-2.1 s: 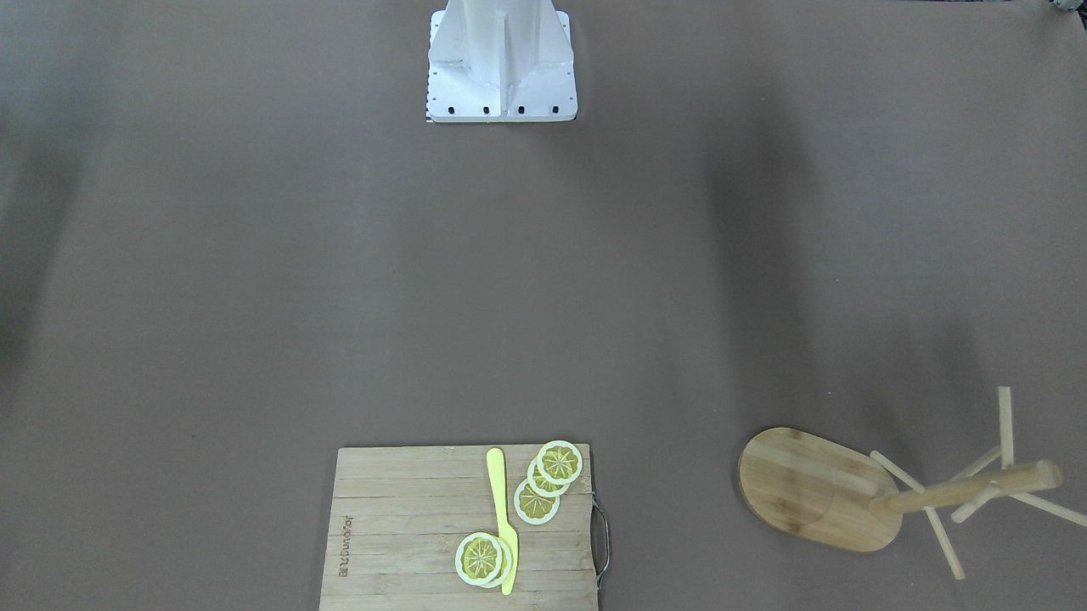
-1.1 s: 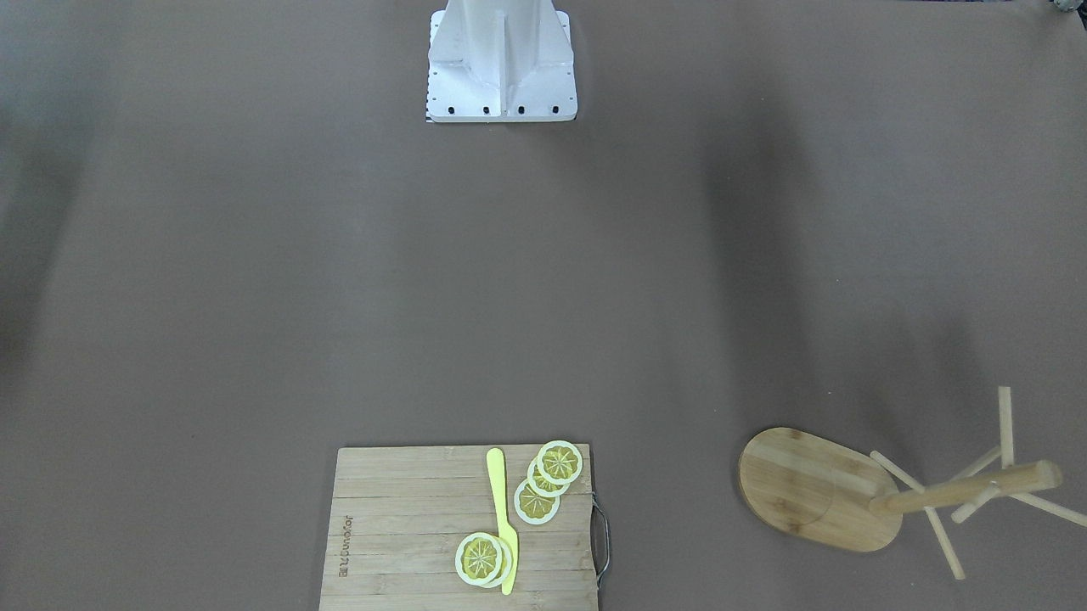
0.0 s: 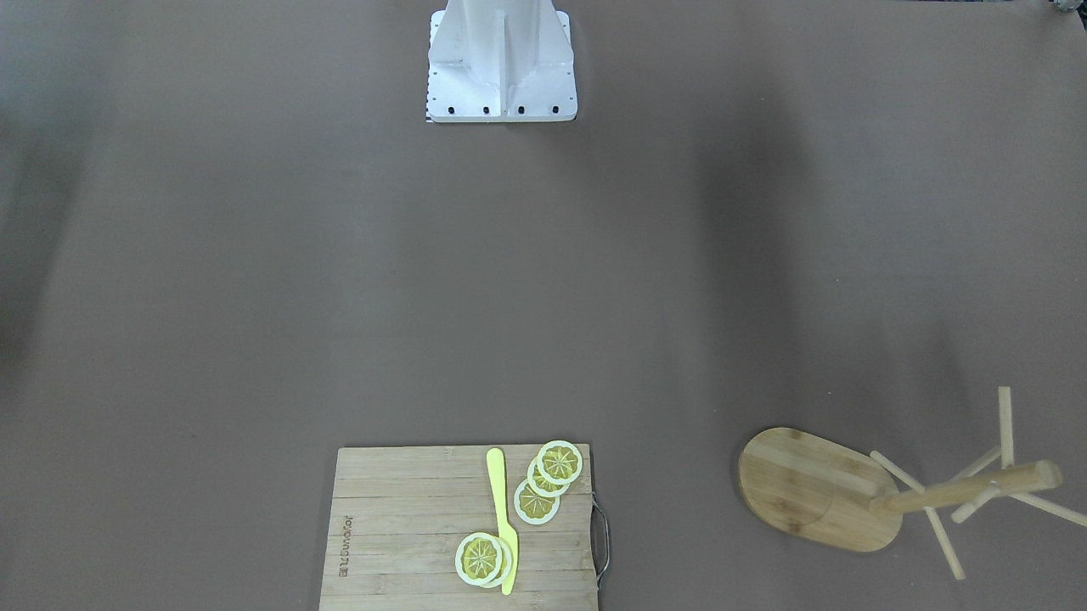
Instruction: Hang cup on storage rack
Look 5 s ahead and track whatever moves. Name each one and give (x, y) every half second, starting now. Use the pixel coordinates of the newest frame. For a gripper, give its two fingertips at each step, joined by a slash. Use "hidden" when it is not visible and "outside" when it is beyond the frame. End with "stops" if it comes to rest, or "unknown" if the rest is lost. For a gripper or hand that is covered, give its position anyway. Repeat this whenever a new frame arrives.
blue mug: hidden hidden hidden hidden hidden hidden hidden hidden (90, 297) (303, 271) (385, 258)
robot's right gripper: outside outside outside outside outside outside outside outside (39, 282)/(36, 282) (279, 256)/(277, 255) (438, 228)/(436, 227)

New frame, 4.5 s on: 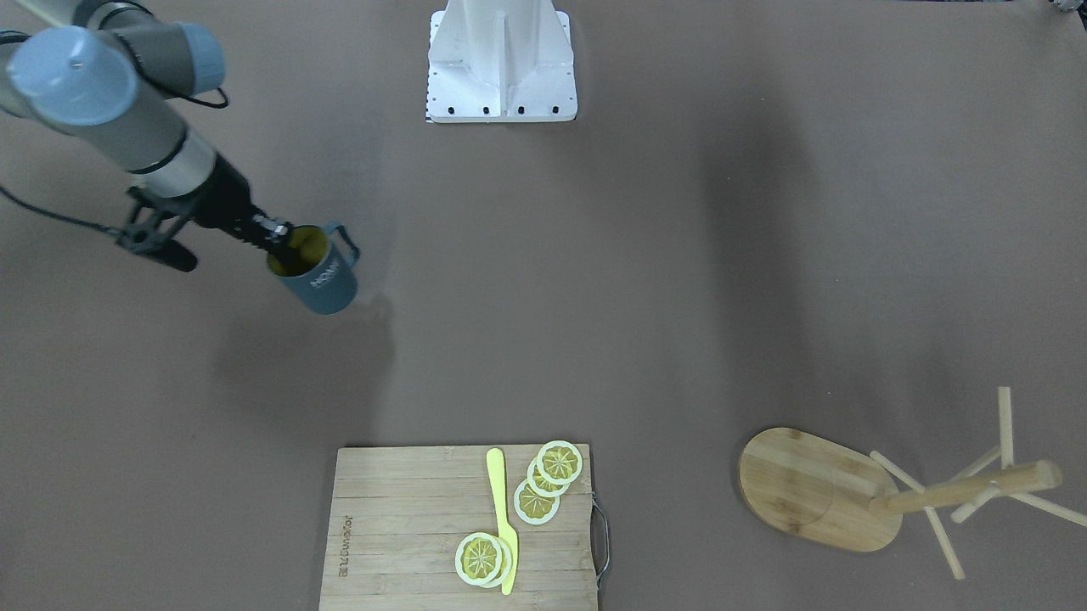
blue mug: (314, 270) (389, 258) (464, 245) (499, 239) stops
robot's left gripper: outside outside outside outside outside outside/(1080, 153) (1031, 201)/(977, 160) (919, 235)/(863, 185) (793, 250)/(744, 202) (668, 233)/(630, 190) (608, 219)/(574, 178)
robot's right gripper: (291, 254)/(289, 254) (442, 227)/(441, 226) (476, 223)/(474, 222) (480, 219)/(478, 218) (493, 220)/(469, 208) (466, 217)/(416, 194) (320, 246)/(261, 233) (162, 275)/(93, 269) (22, 296)/outside outside outside

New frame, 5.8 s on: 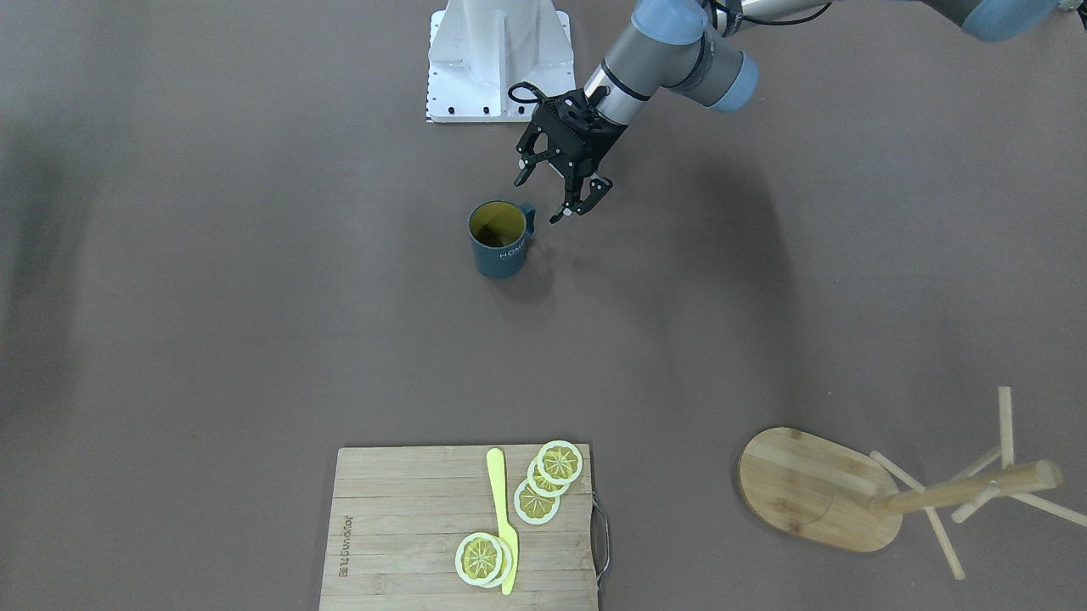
blue mug: (499, 239) (499, 239) (499, 239) (499, 239) (499, 239) (499, 239) (499, 239) (502, 240) (508, 241) (540, 267) (599, 318)
robot's left gripper: (551, 220)/(520, 186) (539, 225)/(512, 196) (539, 227)/(514, 202) (529, 220)/(503, 195) (528, 216)/(502, 192) (527, 217)/(501, 193) (530, 221)/(505, 200) (530, 223)/(513, 209) (535, 224)/(525, 216) (540, 230)/(529, 222) (572, 263)/(560, 254)

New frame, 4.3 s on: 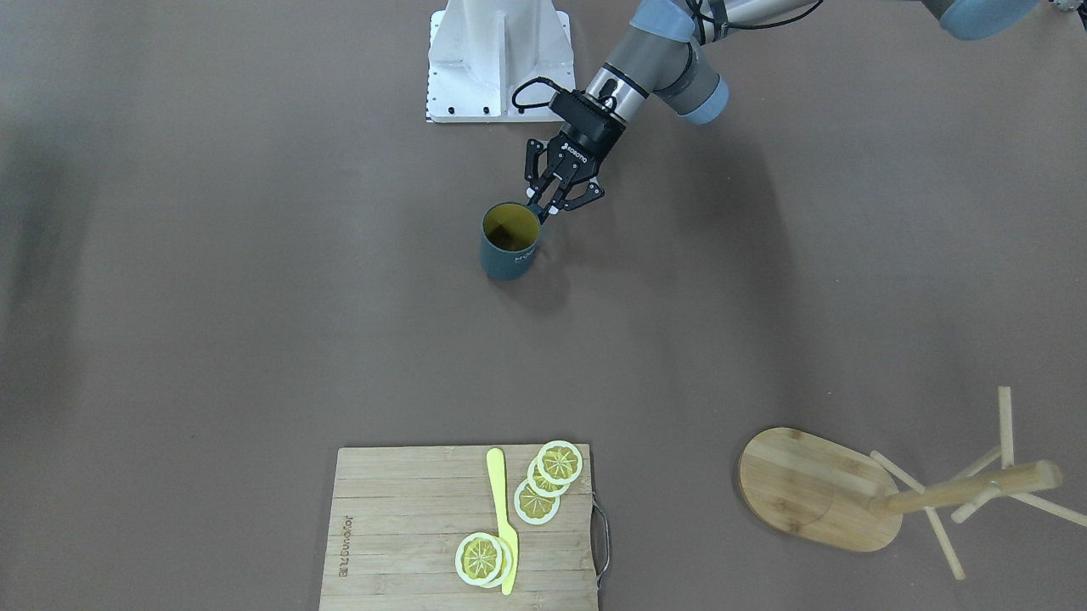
blue mug: (511, 241) (570, 293) (628, 344) (696, 400) (771, 461) (846, 522) (891, 552) (900, 545) (901, 524) (902, 502) (915, 496)
robot's left gripper: (535, 224)/(526, 217) (551, 243)/(539, 234) (613, 293)/(602, 285) (725, 370)/(719, 369) (781, 440)/(784, 447) (858, 491)/(872, 502) (873, 501)/(892, 513) (897, 503)/(918, 515) (909, 484)/(930, 496) (905, 453)/(925, 464) (914, 438)/(935, 449)

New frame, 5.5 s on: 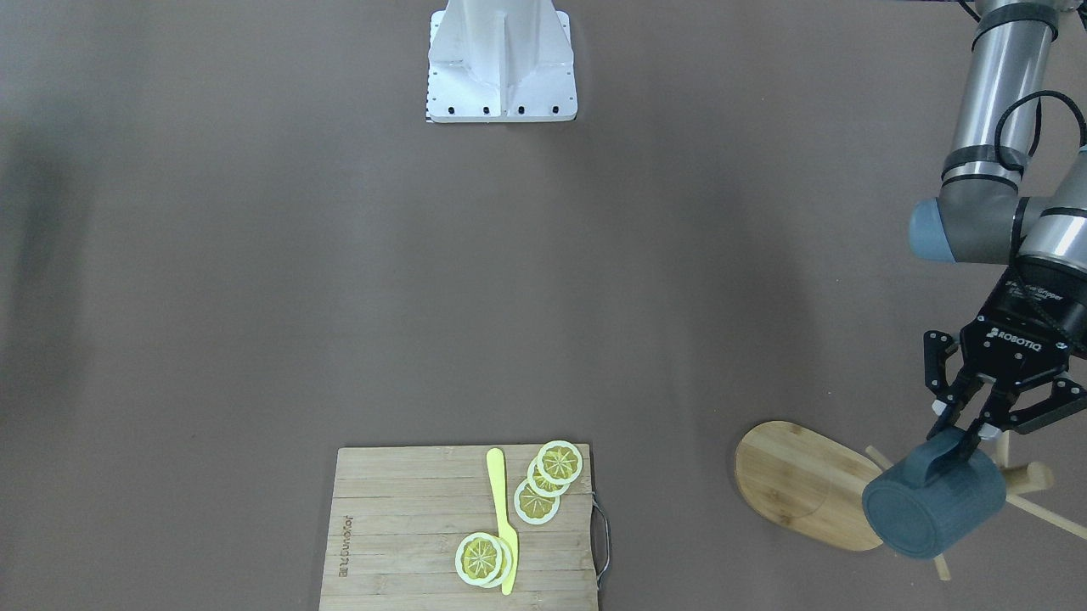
robot's left gripper: (935, 445)/(956, 456) (939, 446)/(960, 457) (937, 442)/(967, 457) (914, 407)/(1006, 452) (953, 368)/(1039, 398) (1048, 355)/outside outside outside outside outside outside

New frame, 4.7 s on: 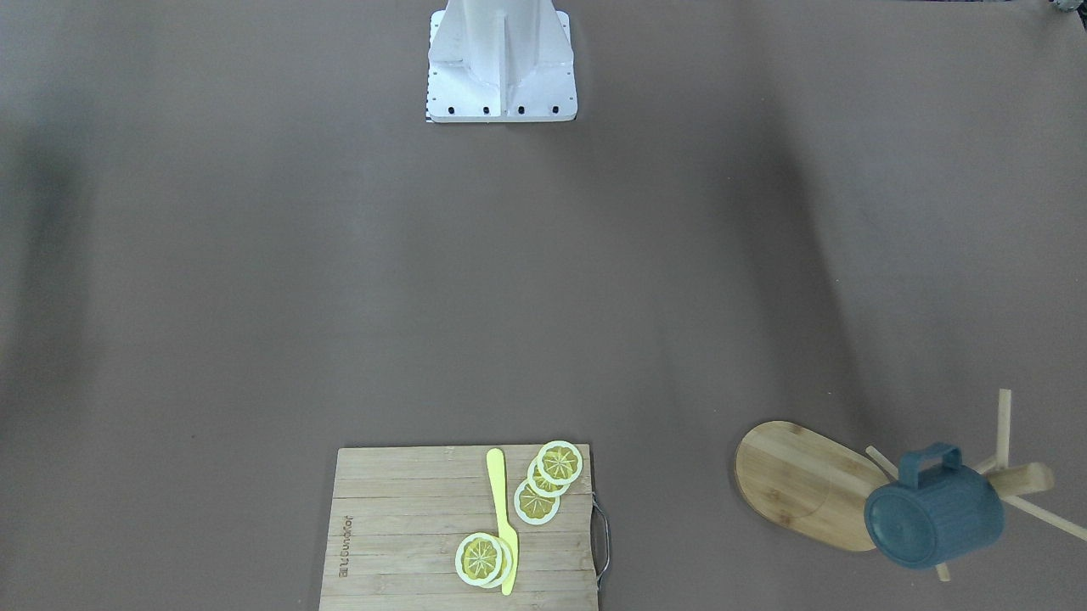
robot's left gripper: outside outside outside/(1078, 207) outside/(1074, 182) outside/(1068, 170) outside/(1071, 170) outside/(1071, 170) outside/(1071, 164) outside/(1074, 168) stops

